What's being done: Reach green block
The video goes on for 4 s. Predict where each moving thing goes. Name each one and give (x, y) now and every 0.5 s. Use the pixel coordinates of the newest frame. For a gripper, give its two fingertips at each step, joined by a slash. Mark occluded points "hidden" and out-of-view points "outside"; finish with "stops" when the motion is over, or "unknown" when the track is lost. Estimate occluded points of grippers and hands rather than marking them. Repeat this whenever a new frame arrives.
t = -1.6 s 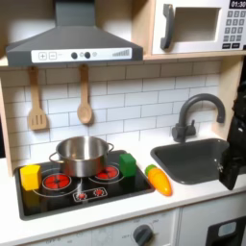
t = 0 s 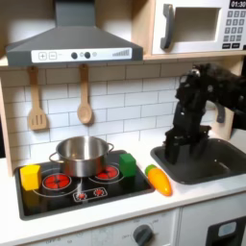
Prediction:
gripper: (170, 161)/(189, 156) (147, 152)/(165, 148) (132, 150)/(149, 146) (125, 151)/(142, 148) (120, 157)/(137, 153) (118, 162)/(135, 158) (118, 167)/(136, 163) (120, 169)/(137, 166) (119, 172)/(136, 168)

